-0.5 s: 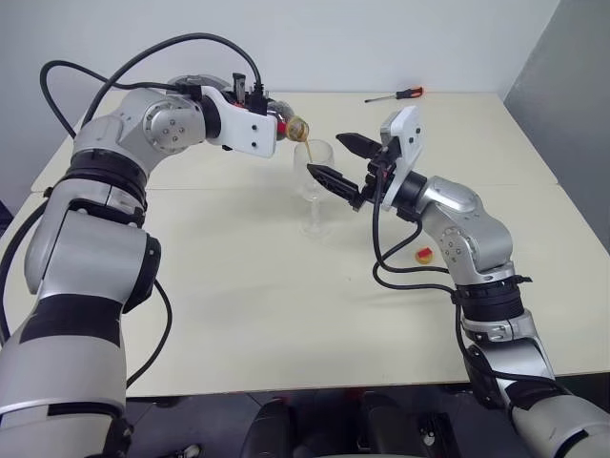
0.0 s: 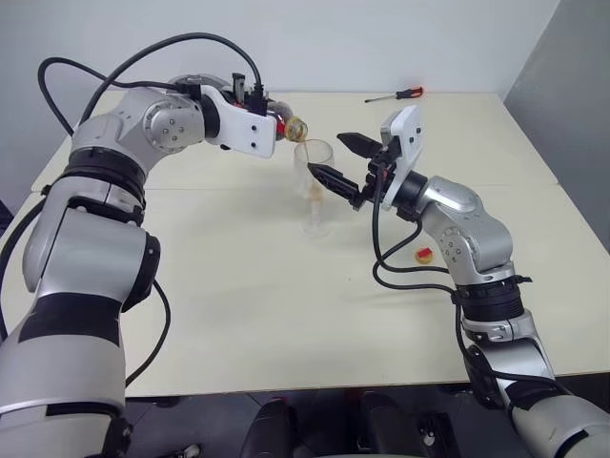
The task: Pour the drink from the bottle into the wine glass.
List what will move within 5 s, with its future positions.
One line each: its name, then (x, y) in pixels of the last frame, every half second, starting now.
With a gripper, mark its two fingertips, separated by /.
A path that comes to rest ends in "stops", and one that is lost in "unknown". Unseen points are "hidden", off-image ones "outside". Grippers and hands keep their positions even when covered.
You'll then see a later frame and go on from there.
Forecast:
clear plastic drink bottle: (256, 111) (255, 110) (254, 109) (254, 105) (253, 103) (253, 98) (252, 96) (252, 96) (252, 97) (254, 97) (247, 89)
left gripper: (259, 93)/(251, 127) (258, 92)/(249, 126) (257, 91)/(248, 125) (257, 87)/(246, 121) (257, 85)/(245, 119) (256, 80)/(244, 114) (255, 78)/(244, 113) (255, 78)/(243, 113) (255, 79)/(245, 113) (255, 80)/(249, 114) (239, 82)/(254, 104)
right gripper: (307, 164)/(335, 136) (308, 164)/(337, 136) (310, 164)/(338, 135) (310, 163)/(338, 135) (311, 163)/(339, 135) (311, 163)/(339, 135) (311, 163)/(339, 135) (311, 164)/(339, 135) (312, 165)/(340, 135) (315, 168)/(340, 135) (318, 171)/(341, 138)

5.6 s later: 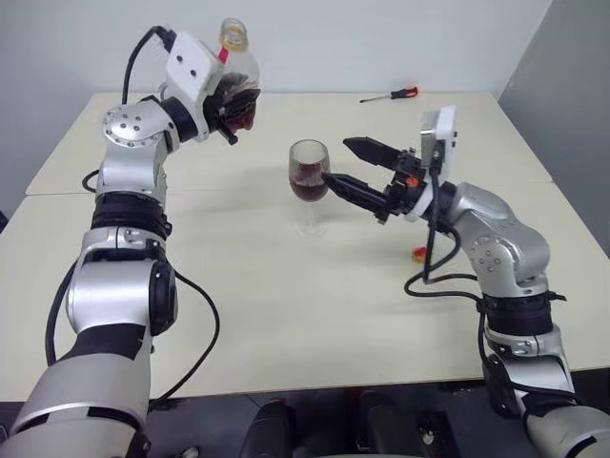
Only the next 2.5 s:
clear plastic drink bottle: (237, 79) (170, 147) (191, 202) (187, 215) (185, 216) (192, 217)
left gripper: (220, 84)/(260, 91) (154, 149)/(192, 146) (174, 198)/(210, 195) (173, 209)/(209, 207) (169, 213)/(216, 214) (168, 261)/(213, 264)
right gripper: (322, 176)/(342, 141) (337, 260)/(351, 220) (335, 252)/(354, 214) (334, 246)/(353, 208) (333, 244)/(353, 206) (354, 274)/(373, 239)

